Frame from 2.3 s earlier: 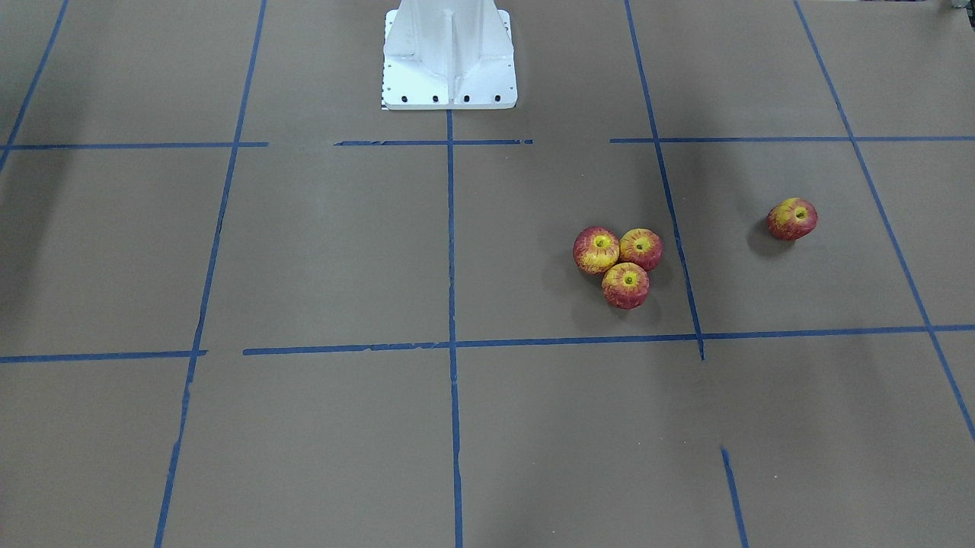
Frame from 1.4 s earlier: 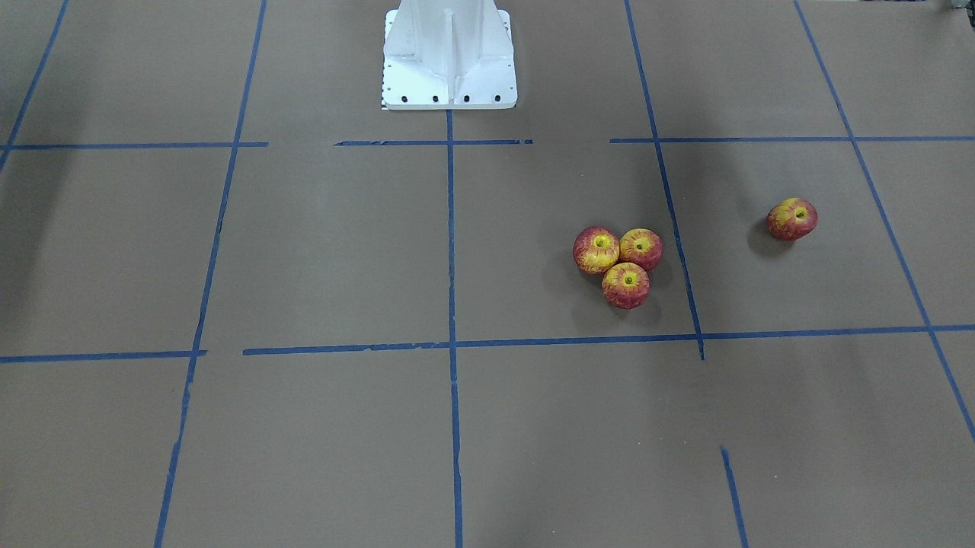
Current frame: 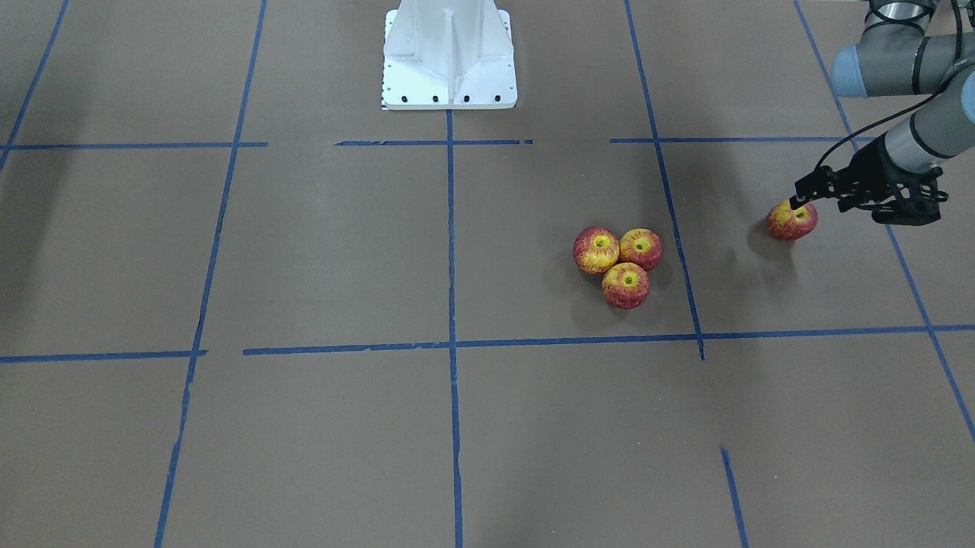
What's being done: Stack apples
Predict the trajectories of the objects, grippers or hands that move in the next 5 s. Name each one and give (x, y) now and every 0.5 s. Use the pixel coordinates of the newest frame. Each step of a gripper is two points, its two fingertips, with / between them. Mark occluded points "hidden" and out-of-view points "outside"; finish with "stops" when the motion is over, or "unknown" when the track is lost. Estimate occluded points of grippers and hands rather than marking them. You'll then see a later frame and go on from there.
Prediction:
red-yellow apple: (791, 219) (791, 219) (791, 219) (791, 219) (783, 221) (738, 232) (690, 236) (654, 230) (644, 237) (637, 243) (634, 245)
robot's left gripper: (836, 209)/(791, 206) (821, 211)/(776, 208) (813, 229)/(769, 227) (803, 227)/(759, 226) (791, 222)/(757, 221) (743, 241)/(705, 242) (695, 246)/(656, 248) (660, 238)/(622, 238) (651, 247)/(612, 246) (645, 259)/(606, 257) (642, 259)/(603, 257)

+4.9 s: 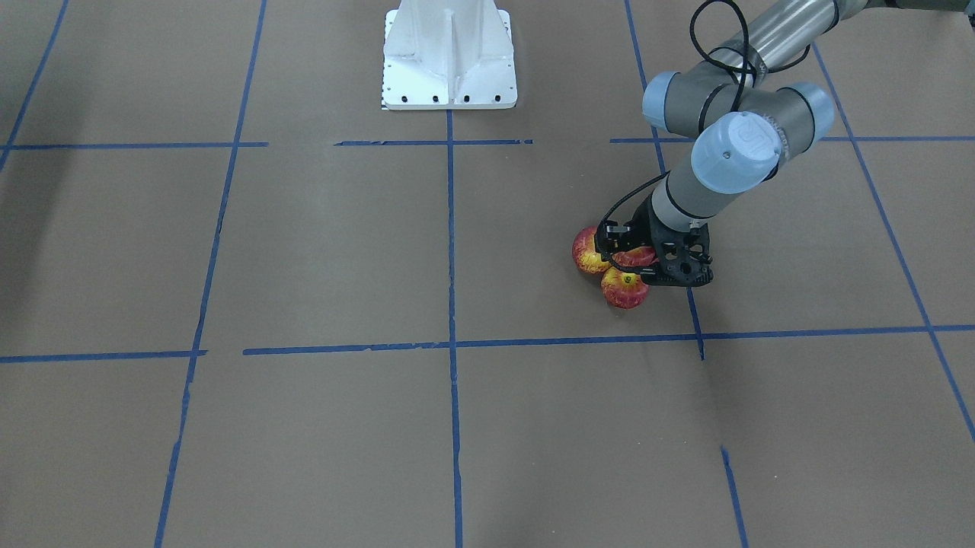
robot's left gripper: (642, 259)/(603, 258) (643, 257)/(604, 255) (644, 256)/(605, 254) (651, 255)/(600, 252) (661, 246)/(609, 242) (738, 220)/(683, 216) (886, 199)/(826, 193) outside/(956, 172) outside outside outside

